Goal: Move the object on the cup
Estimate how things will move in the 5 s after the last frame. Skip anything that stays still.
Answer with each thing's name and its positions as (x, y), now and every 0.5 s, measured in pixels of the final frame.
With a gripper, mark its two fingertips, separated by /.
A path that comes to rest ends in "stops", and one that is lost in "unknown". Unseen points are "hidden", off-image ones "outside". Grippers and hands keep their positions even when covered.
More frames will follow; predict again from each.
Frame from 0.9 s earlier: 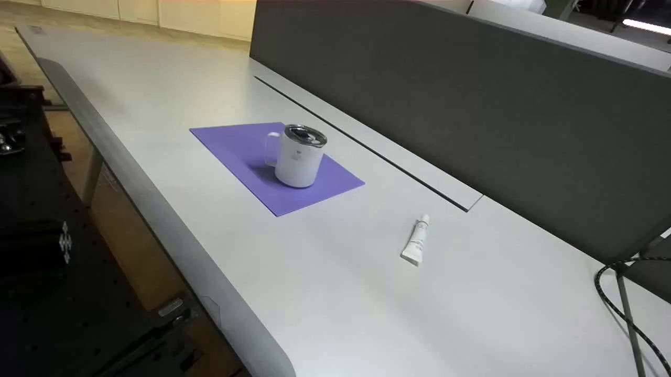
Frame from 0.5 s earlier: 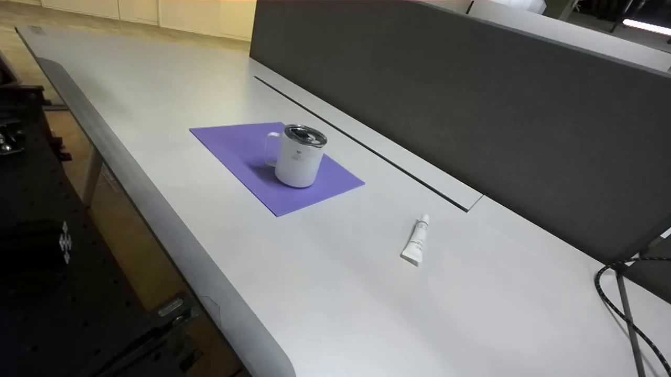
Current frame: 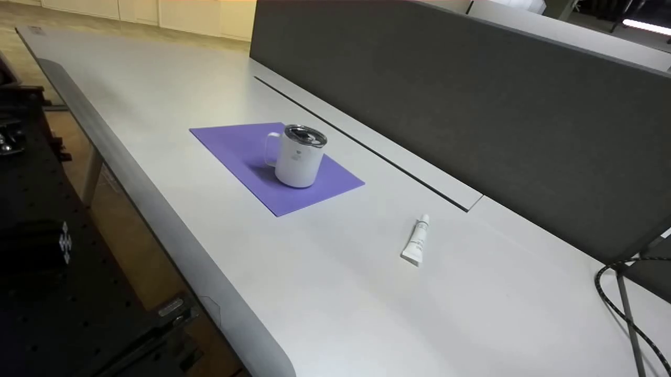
black robot gripper: outside outside (319, 38)/(324, 40) (316, 47)/(320, 49) (307, 76)/(311, 78) (302, 111)/(306, 113) (300, 126)/(304, 128) (299, 134)/(303, 136) (304, 136)/(308, 138) (303, 136)/(308, 138) (307, 123)/(312, 125)

